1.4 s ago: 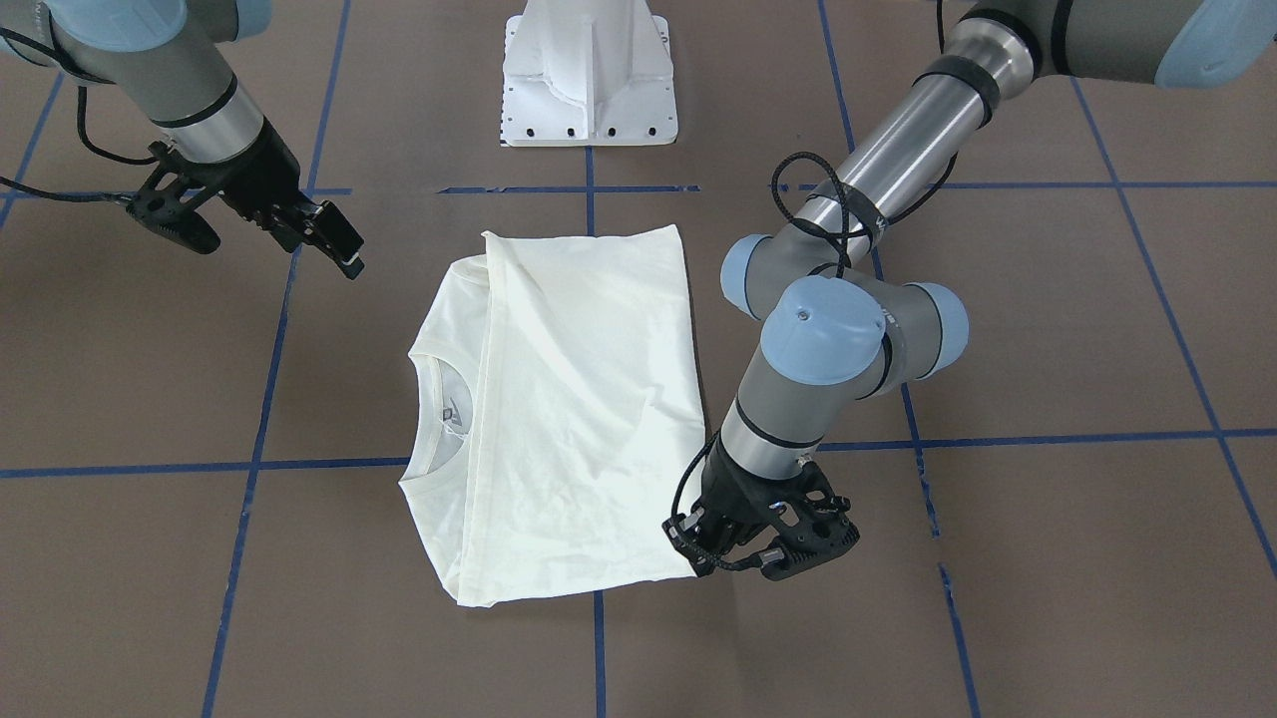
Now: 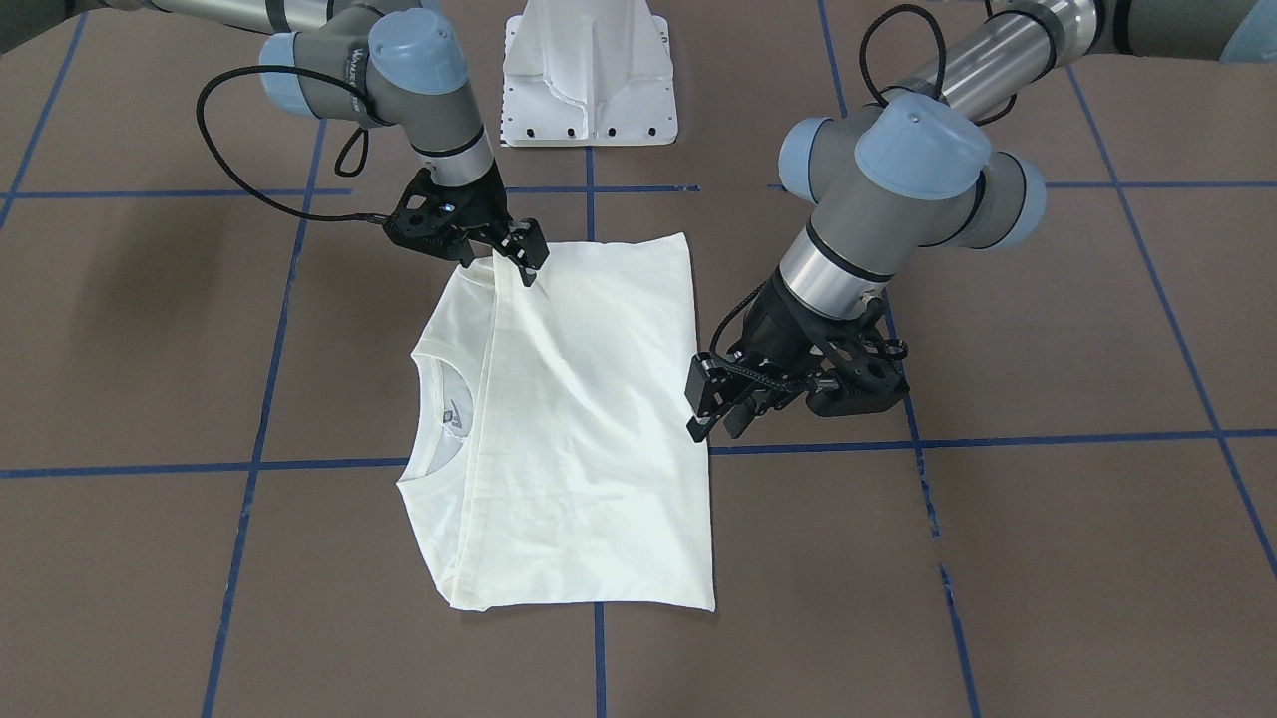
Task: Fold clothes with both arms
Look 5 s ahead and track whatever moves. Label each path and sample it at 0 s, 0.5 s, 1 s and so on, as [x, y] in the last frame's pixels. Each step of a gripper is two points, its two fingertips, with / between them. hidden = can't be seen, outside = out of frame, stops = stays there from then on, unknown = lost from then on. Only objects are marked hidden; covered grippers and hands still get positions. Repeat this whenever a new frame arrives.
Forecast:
robot's right gripper: [528, 284]/[471, 267] [526, 274]/[489, 262] [513, 269]/[497, 264] [501, 267]/[500, 266] [483, 277]/[483, 277] [451, 273]/[451, 273] [457, 275]/[443, 270] [462, 281]/[427, 267] [470, 280]/[434, 266] [469, 280]/[435, 266] [450, 275]/[449, 275]

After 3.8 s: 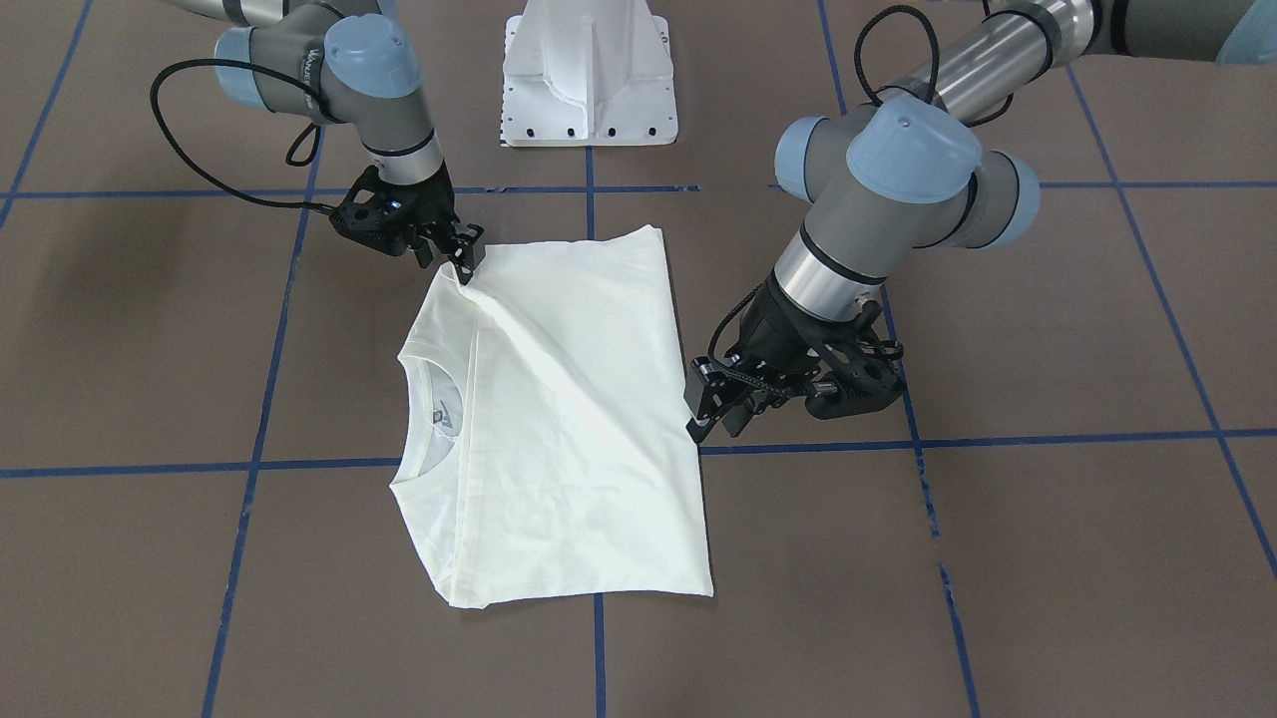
robot's right gripper: [466, 282]/[429, 267] [470, 280]/[435, 265] [461, 279]/[442, 271] [453, 271]/[452, 271] [453, 264]/[452, 264] [452, 266]/[448, 265] [469, 273]/[438, 258] [474, 271]/[439, 255] [472, 272]/[439, 256] [461, 268]/[452, 264] [460, 263]/[459, 262]

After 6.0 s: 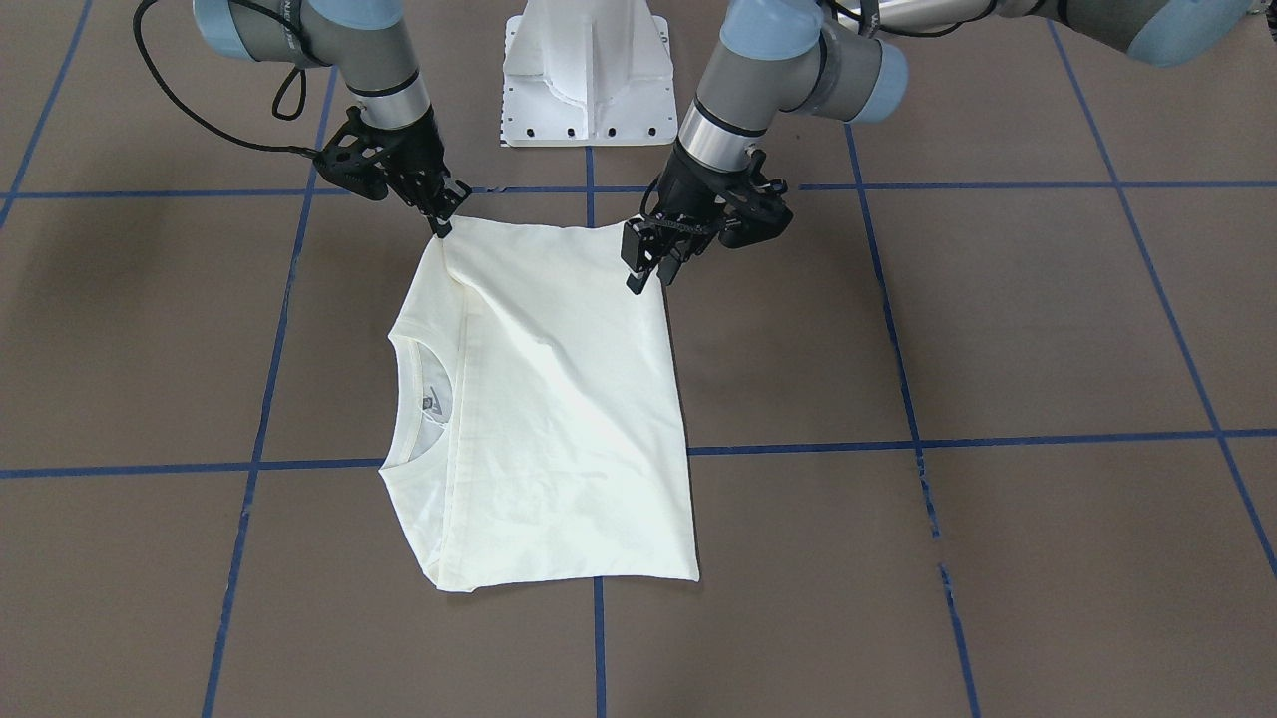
white T-shirt: [545, 405] [545, 405] [545, 404] [545, 403] [546, 399] [548, 388] [552, 386] [557, 387] [562, 389] [566, 409] [564, 423]
robot's left gripper: [661, 283]/[633, 291] [658, 238]/[631, 249] [661, 222]/[635, 233] [659, 226]/[639, 234] [647, 230]/[646, 230] [647, 215]/[646, 215] [661, 154]/[661, 154] [652, 185]/[652, 185] [672, 287]/[672, 287] [662, 366]/[662, 366] [670, 432]/[669, 432]
robot's right gripper: [445, 236]/[444, 235] [446, 234]/[446, 234] [447, 234]/[447, 234] [448, 234]/[447, 234] [448, 234]/[448, 233] [452, 229]/[452, 229] [456, 193]/[455, 193] [448, 190]/[447, 190] [452, 296]/[452, 296] [453, 378]/[453, 378] [444, 436]/[444, 435]

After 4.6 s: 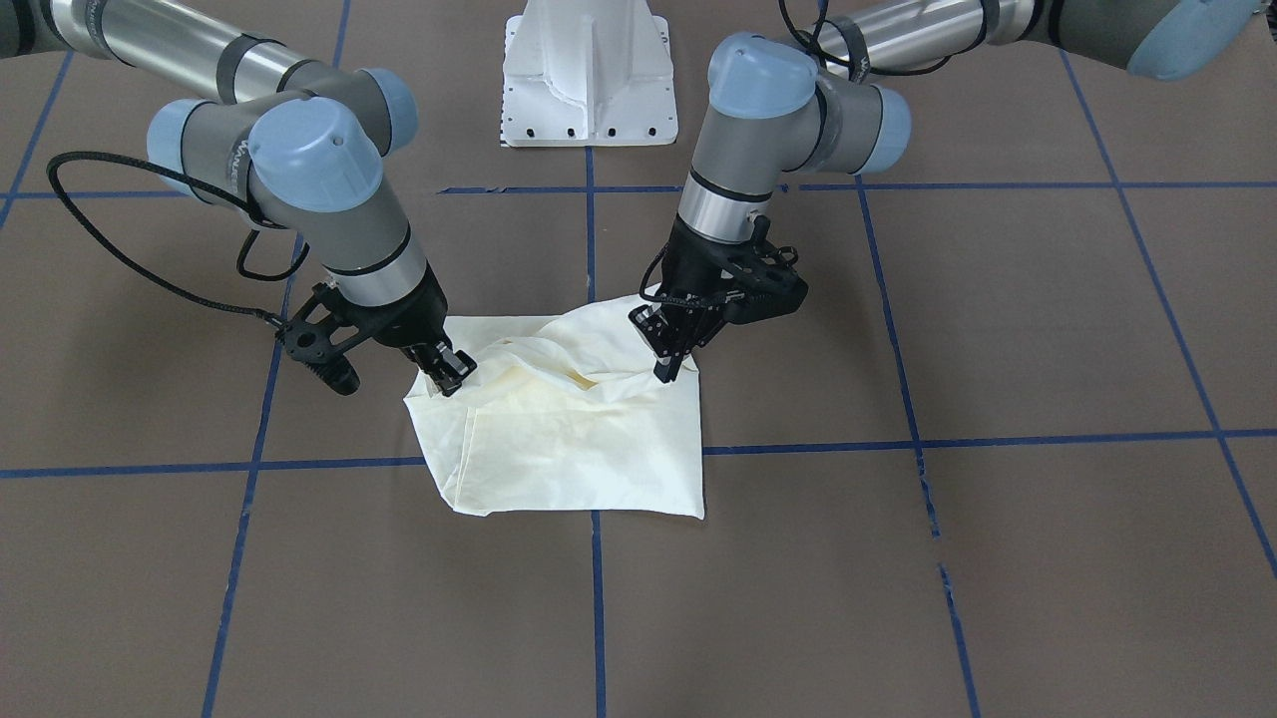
robot's left gripper: [663, 379]/[663, 379] [667, 445]/[666, 445] [659, 485]/[658, 485] [693, 464]/[674, 465] [700, 422]/[700, 422] [681, 410]/[680, 409] [668, 384]/[668, 384] [654, 349]/[654, 348] [646, 314]/[646, 313] [640, 284]/[640, 283] [654, 278]/[653, 278]
robot's right gripper: [451, 389]/[451, 389] [442, 447]/[442, 446] [440, 473]/[440, 473] [448, 474]/[447, 474] stops

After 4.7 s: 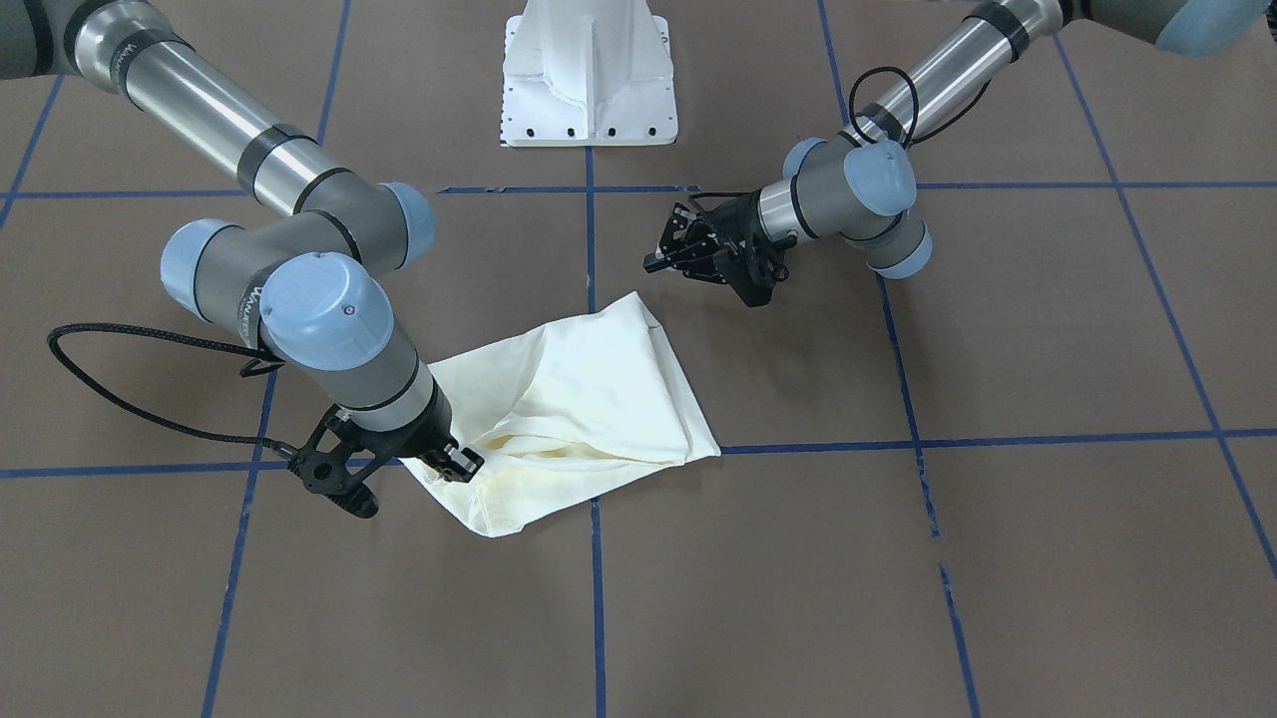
robot's left gripper: [644, 269]/[644, 269] [660, 304]/[659, 303] [661, 352]/[641, 341] [661, 377]/[644, 369] [660, 383]/[660, 383] [671, 364]/[671, 364] [684, 357]/[684, 356] [691, 368]/[691, 367] stops
robot's right gripper: [452, 473]/[451, 473] [454, 472]/[453, 472] [454, 472]/[454, 472] [455, 472]/[454, 472] [454, 472]/[454, 472] [455, 473]/[455, 472] [467, 481]/[466, 481] [471, 489]/[470, 489] [478, 497]/[459, 485] [483, 507]/[459, 493] [537, 438]/[525, 434]

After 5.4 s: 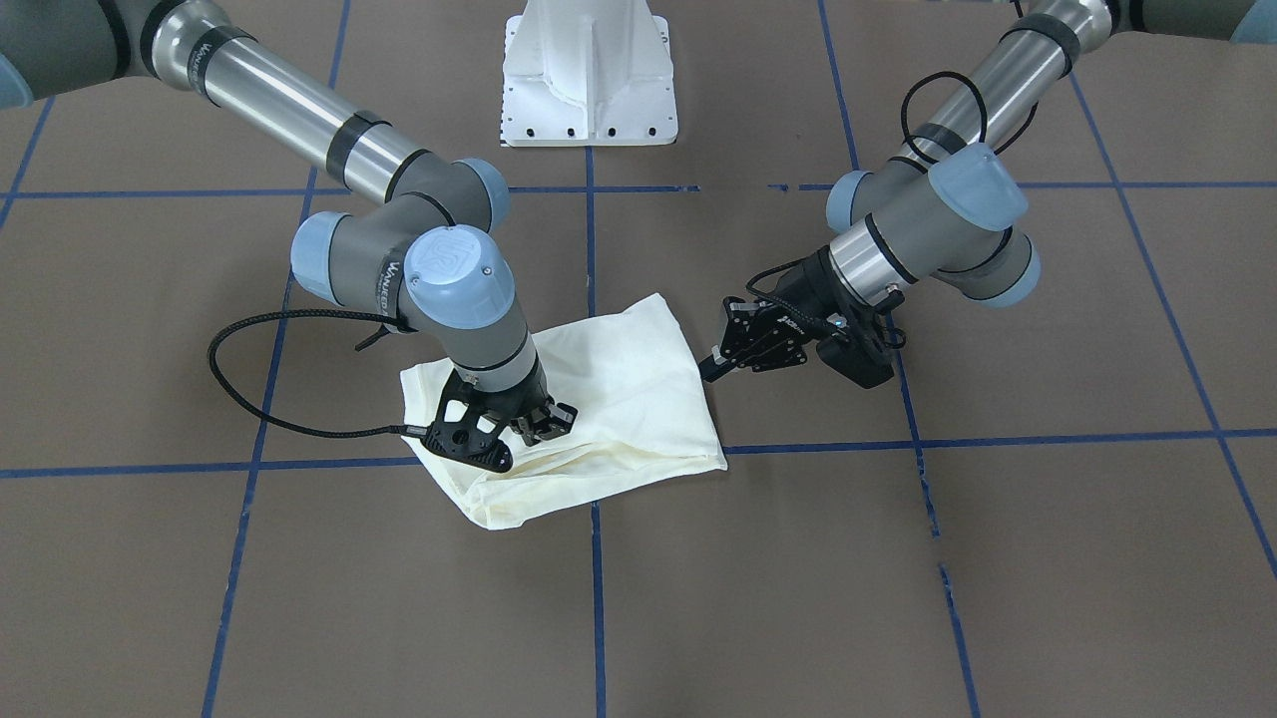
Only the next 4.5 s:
robot's left gripper: [701, 376]/[701, 376] [705, 378]/[705, 378] [734, 396]/[734, 396] [918, 461]/[917, 461] [1207, 476]/[1205, 476] outside outside outside outside outside
robot's right gripper: [535, 441]/[535, 441] [508, 513]/[508, 513] [414, 580]/[414, 580] [215, 550]/[215, 550] outside outside outside outside outside outside

